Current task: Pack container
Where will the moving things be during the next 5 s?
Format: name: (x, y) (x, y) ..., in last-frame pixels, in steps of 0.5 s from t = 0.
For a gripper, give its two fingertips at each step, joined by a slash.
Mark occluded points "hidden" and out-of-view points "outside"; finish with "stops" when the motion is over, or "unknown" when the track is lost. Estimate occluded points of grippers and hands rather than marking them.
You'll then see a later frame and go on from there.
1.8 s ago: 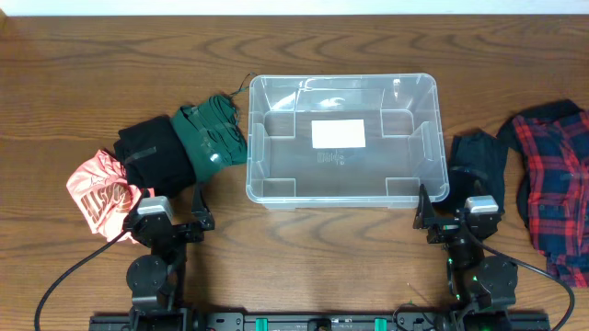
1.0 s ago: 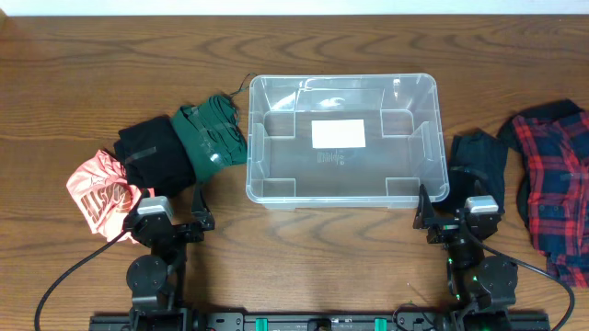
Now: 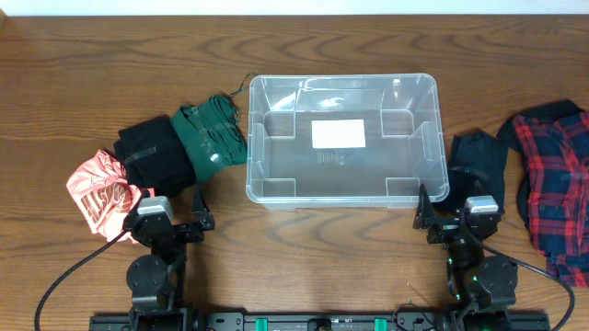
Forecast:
red plaid shirt: (559, 191) (559, 191) (559, 191) (559, 191) (559, 191) (558, 189) (556, 183) (486, 121) (393, 94) (338, 133) (337, 150)
robot's left gripper: (148, 191)/(197, 184) (149, 192)/(198, 186) (129, 172)/(185, 164) (131, 170)/(187, 162) stops
robot's right gripper: (422, 187)/(473, 183) (421, 186)/(471, 183) (455, 178)/(513, 184) (486, 159)/(549, 166) (512, 164)/(568, 170) (521, 175)/(572, 180) (549, 184)/(550, 184) (533, 97)/(534, 97) (391, 105)/(392, 105) (347, 143)/(347, 143) (337, 163)/(348, 153)

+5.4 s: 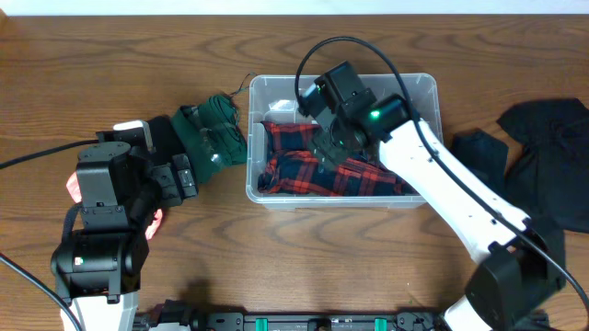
large black garment: (551, 165) (551, 165) (551, 165) (551, 165) (550, 164) (549, 161) (478, 120) (385, 80) (347, 139) (345, 149) (347, 151)
robot's right gripper: (315, 150)/(340, 125) (310, 173)/(310, 173) (318, 165)/(330, 156) (480, 101)/(539, 108) (518, 149)/(566, 164) (540, 169)/(555, 175) (547, 136)/(548, 137) (407, 99)/(408, 99) (367, 154)/(368, 153) (351, 128)/(373, 107) (358, 187)/(359, 186)

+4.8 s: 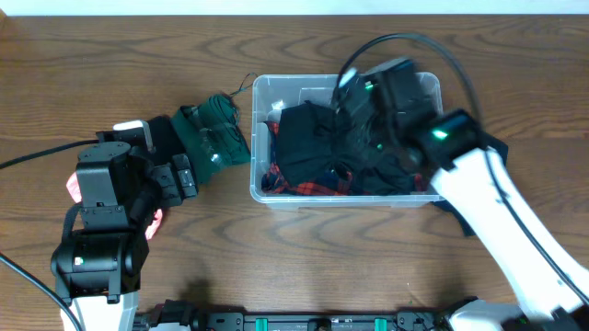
large black garment: (346, 150) (348, 153) (354, 138) stops
folded navy garment: (475, 182) (475, 182) (475, 182) (475, 182) (475, 182) (473, 183) (460, 152) (442, 103) (317, 133) (305, 137) (307, 138)
robot's right gripper: (353, 135)/(355, 134) (361, 191)/(364, 189) (375, 131)/(403, 118) (483, 144)/(517, 155) (475, 185)/(499, 201) (481, 199)/(481, 199) (508, 158)/(508, 158) (452, 96)/(452, 96) (338, 112)/(338, 112) (297, 117)/(297, 117) (305, 112)/(305, 112)

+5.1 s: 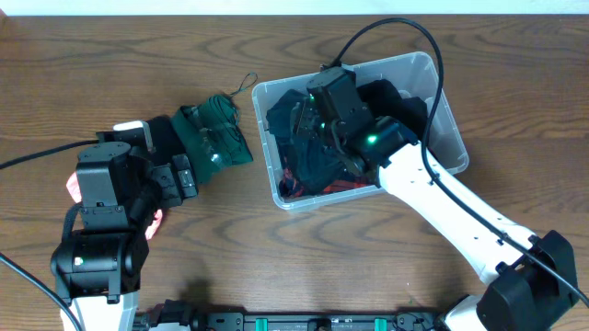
pink printed shirt: (112, 197) (112, 197) (112, 197) (112, 197) (112, 197) (112, 197) (112, 197) (112, 197) (113, 197) (117, 198) (128, 187)
robot's left gripper: (130, 168)/(186, 159) (130, 168)/(186, 159) (130, 168)/(186, 159) (130, 168)/(186, 159) (130, 168)/(186, 159) (130, 168)/(186, 159) (130, 168)/(186, 159) (128, 169)/(183, 160) (53, 213)/(91, 174) (81, 228)/(108, 192) (112, 202)/(113, 200)
robot's right gripper: (306, 115)/(306, 115) (298, 133)/(326, 138) (323, 130)/(323, 130) (331, 171)/(331, 171) (378, 113)/(387, 113) (475, 150)/(482, 152) (463, 173)/(468, 174) (458, 175)/(482, 179) (472, 177)/(499, 185) stops

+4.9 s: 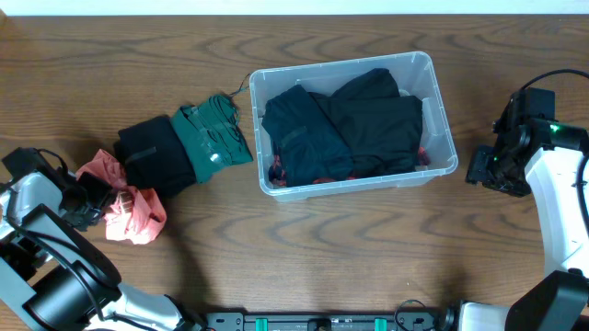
pink printed shirt: (121, 199) (157, 139) (257, 99) (376, 93) (397, 110) (396, 116) stops
folded black garment: (156, 156) (157, 156) (158, 156) (158, 156) (158, 156) (158, 156) (158, 156) (159, 156) (161, 144) (163, 113) (271, 96)
robot's left gripper: (107, 206)/(111, 200) (96, 155)/(97, 153) (249, 106)/(251, 106) (374, 100)/(376, 100) (385, 118)/(387, 118) (343, 120)/(378, 115) (222, 98)/(268, 93) (103, 159)/(136, 129) (139, 178)/(160, 157) (138, 136)/(140, 134) (264, 105)/(267, 105)
robot's right gripper: (472, 177)/(499, 185) (473, 176)/(500, 184) (496, 155)/(531, 166) (499, 165)/(534, 177) stops

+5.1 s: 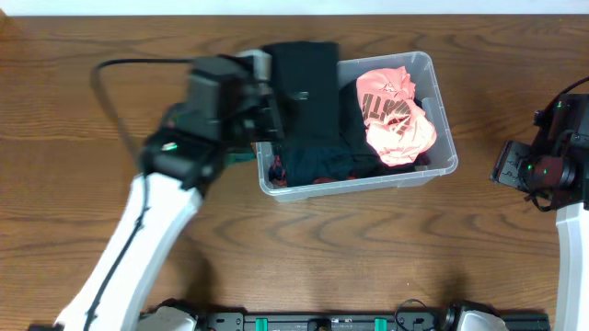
folded black garment: (303, 94) (344, 116) (342, 127) stops
folded green garment: (214, 135) (214, 135) (214, 135) (214, 135) (220, 134) (223, 134) (223, 134) (225, 134) (239, 130) (275, 116) (296, 124)
robot's left gripper: (289, 107)/(291, 107) (325, 133)/(333, 130) (254, 96)/(297, 88) (149, 132)/(188, 108) (193, 145)/(214, 129) (191, 156)/(218, 134) (187, 152)/(215, 130) (200, 152)/(227, 133) (209, 144)/(211, 142) (242, 113)/(244, 113) (269, 143)/(293, 139)

